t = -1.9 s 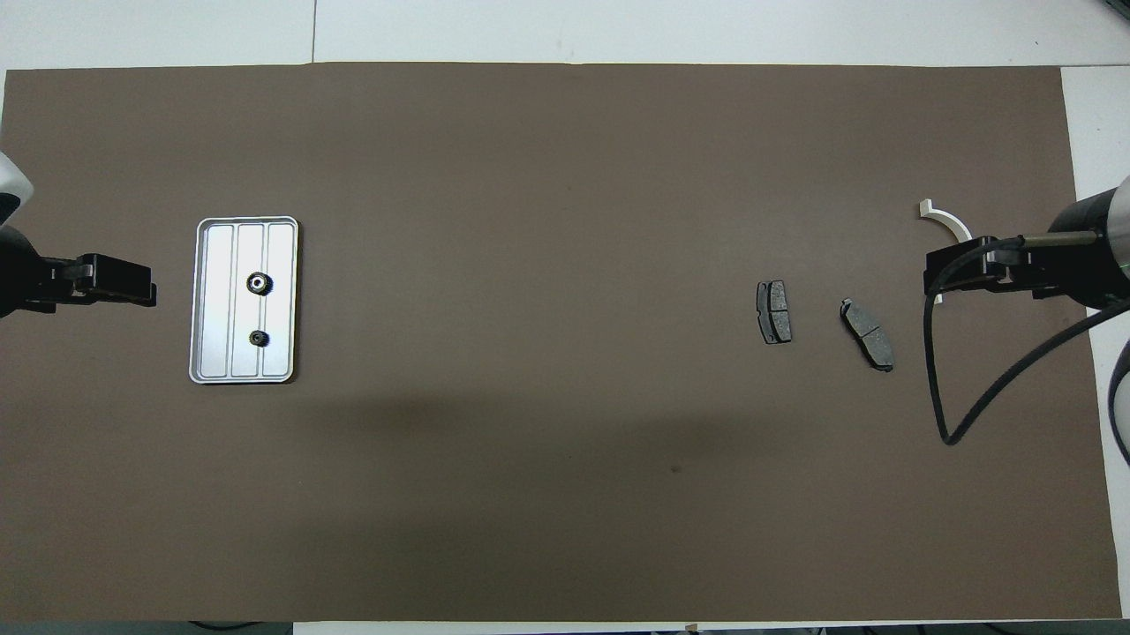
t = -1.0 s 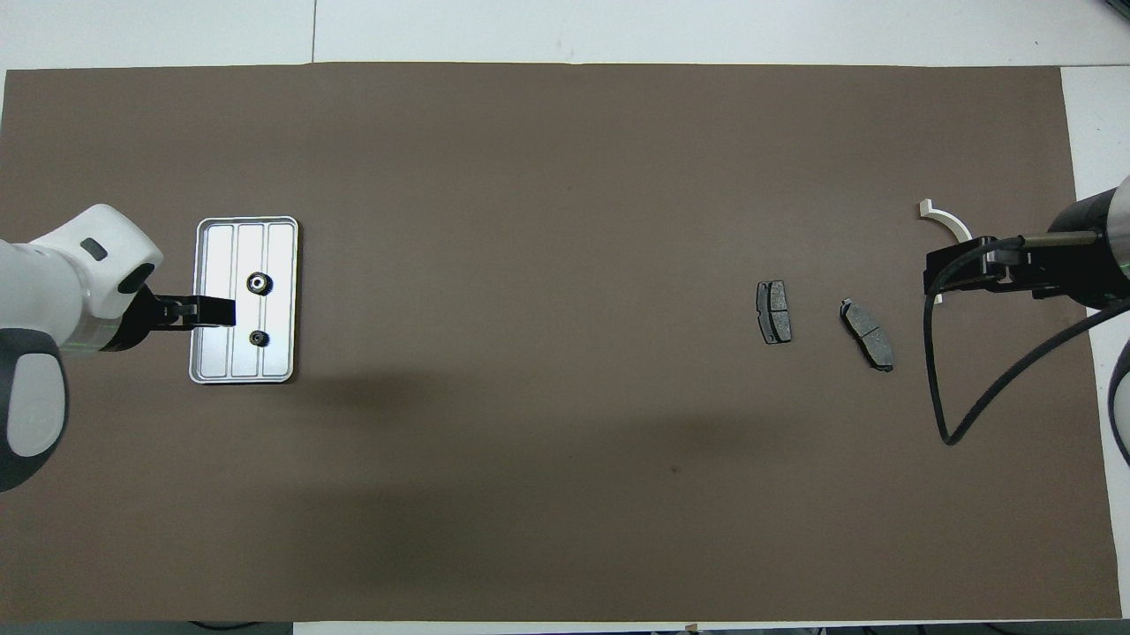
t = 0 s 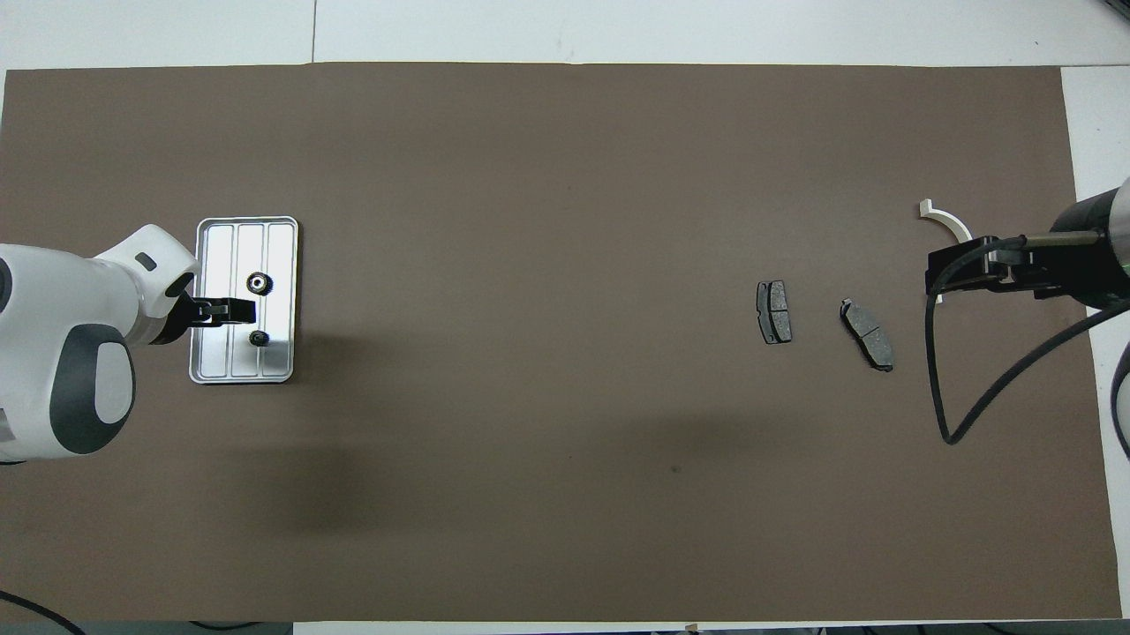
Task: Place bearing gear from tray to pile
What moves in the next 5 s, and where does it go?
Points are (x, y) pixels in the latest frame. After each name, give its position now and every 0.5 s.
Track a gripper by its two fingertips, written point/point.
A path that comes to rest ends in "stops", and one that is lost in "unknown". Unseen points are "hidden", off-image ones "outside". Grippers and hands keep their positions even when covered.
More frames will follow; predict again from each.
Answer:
small black bearing gear: (258, 337) (258, 337) (258, 337) (258, 337) (258, 337) (253, 323) (340, 278) hidden hidden hidden (516, 310)
robot's left gripper: (255, 313)/(196, 317) (267, 328)/(209, 331) (271, 334)/(214, 337) (274, 334)/(218, 337) (273, 335)/(224, 337) (262, 332)/(244, 334) (333, 259)/(315, 264) (516, 305)/(501, 311) (522, 303)/(508, 310) (510, 269)/(450, 293) (245, 227)/(175, 236)
robot's right gripper: (1046, 287)/(943, 282) (986, 271)/(896, 269) (903, 255)/(827, 252) (864, 246)/(794, 243) (861, 245)/(792, 242) (862, 244)/(792, 242) (863, 244)/(793, 241) (863, 243)/(793, 241) (864, 243)/(794, 240) (860, 244)/(790, 240) (754, 272)/(684, 258)

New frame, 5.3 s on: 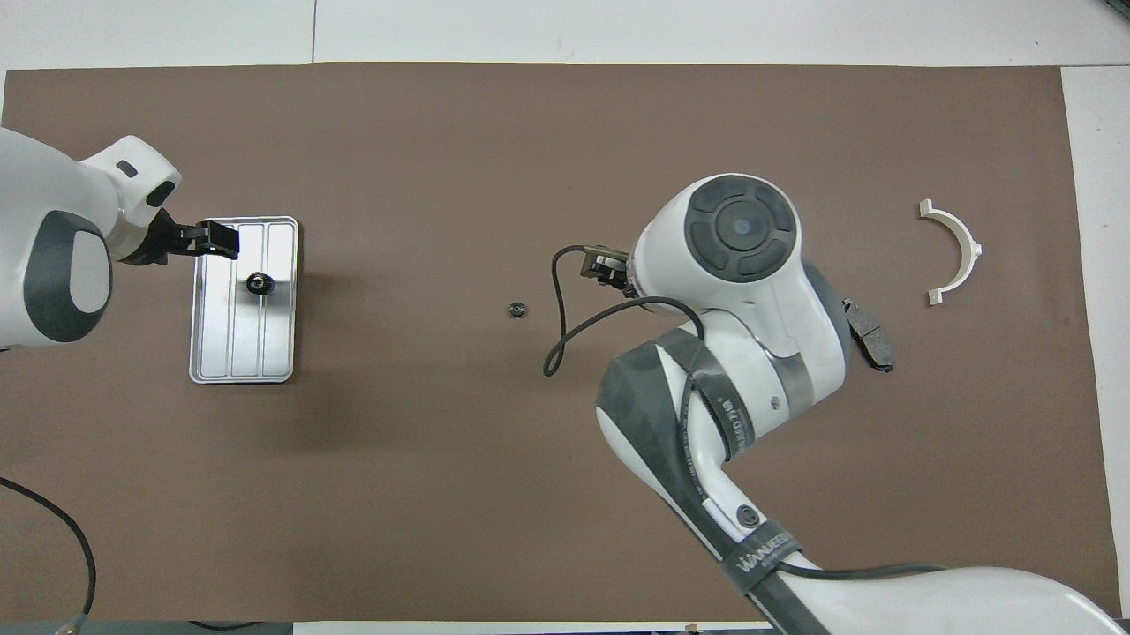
larger black bearing gear: (260, 282) (260, 282) (260, 282) (263, 278) (260, 264) (224, 225) (207, 206) (219, 202) (231, 198) hidden hidden
robot's left gripper: (227, 249)/(161, 255) (275, 274)/(213, 279) (281, 286)/(221, 290) (272, 281)/(233, 285) (268, 264)/(245, 268) (206, 203)/(180, 209) (214, 208)/(189, 214) (223, 205)/(198, 211) (412, 207)/(387, 218) (556, 309)/(531, 317) (561, 333)/(539, 340)
robot's right gripper: (682, 297)/(613, 277) (589, 318)/(527, 289) (547, 308)/(492, 281) (539, 313)/(485, 288) (540, 318)/(491, 296) (528, 314)/(497, 299) (521, 307)/(507, 300) (653, 247)/(636, 243) (862, 180)/(844, 183) stops

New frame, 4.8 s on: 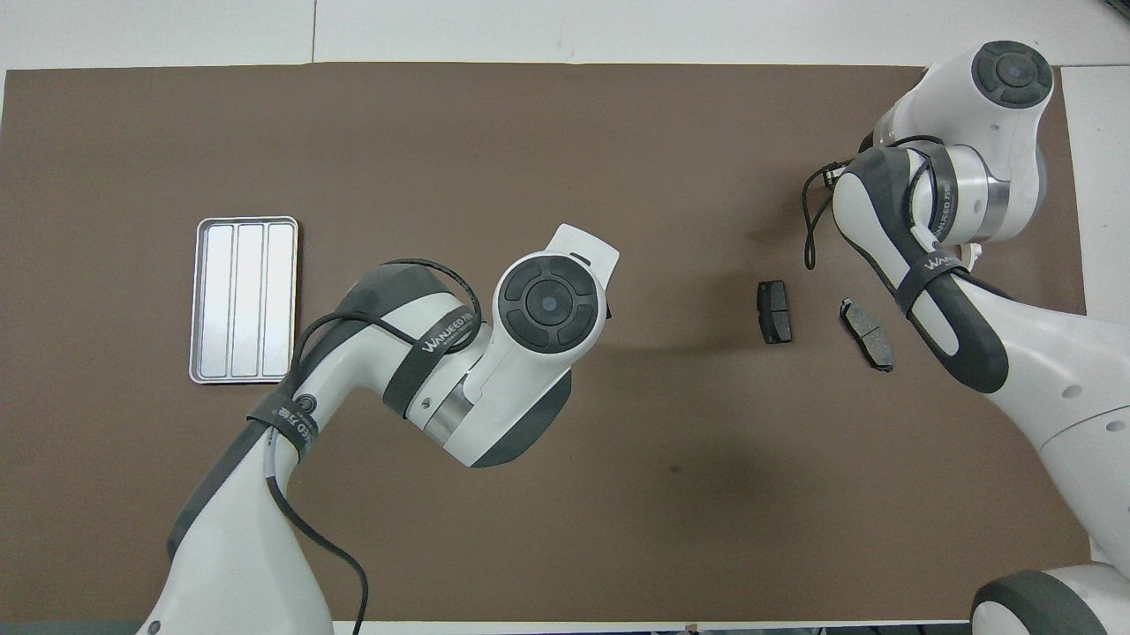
robot's left gripper: (563, 330)/(540, 337) (562, 336)/(540, 343) (564, 342)/(542, 348) (563, 345)/(542, 351) (569, 334)/(519, 347) (410, 243)/(328, 258) (69, 237)/outside (85, 277)/outside (139, 270)/(37, 275) (176, 266)/(79, 269) (177, 264)/(81, 270)
robot's right gripper: (852, 180)/(837, 184) (869, 180)/(831, 188) (877, 176)/(814, 191) (861, 190)/(790, 202) (852, 194)/(780, 204) (768, 224)/(696, 215) (573, 316)/(515, 284) (572, 334)/(522, 302) (573, 350)/(524, 317) (575, 355)/(526, 322) (576, 370)/(526, 338)

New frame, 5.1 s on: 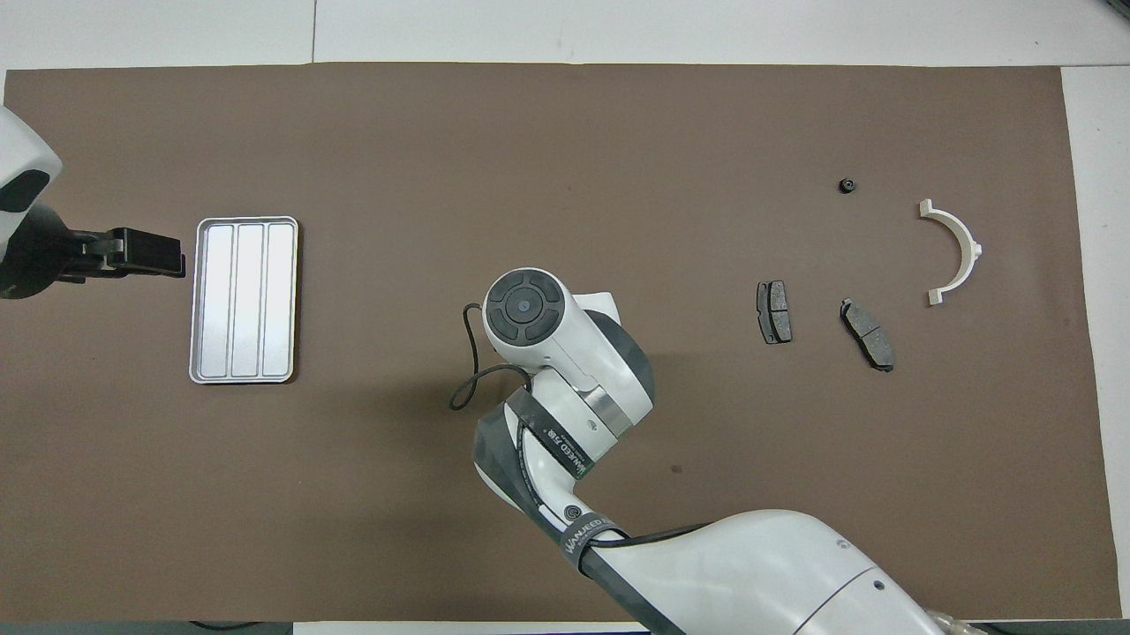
robot's right gripper: (577, 371)/(530, 342) (576, 368)/(529, 340) (575, 368)/(534, 344) (567, 360)/(548, 348) (665, 300)/(639, 293) (836, 210)/(811, 211) (805, 207)/(783, 208) (808, 202)/(779, 204) (852, 178)/(789, 181) (913, 175)/(842, 176) (1089, 273)/(980, 275)

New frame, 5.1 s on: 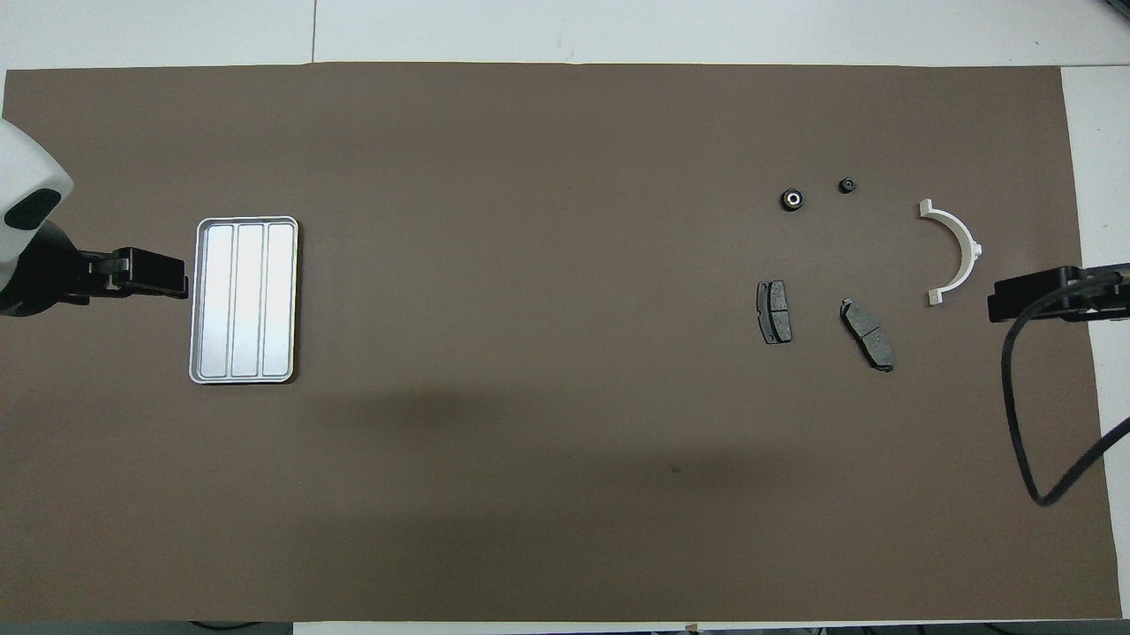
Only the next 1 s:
robot's right gripper: (1110, 301)/(997, 303) (1056, 305)/(954, 307) (1056, 301)/(954, 304)

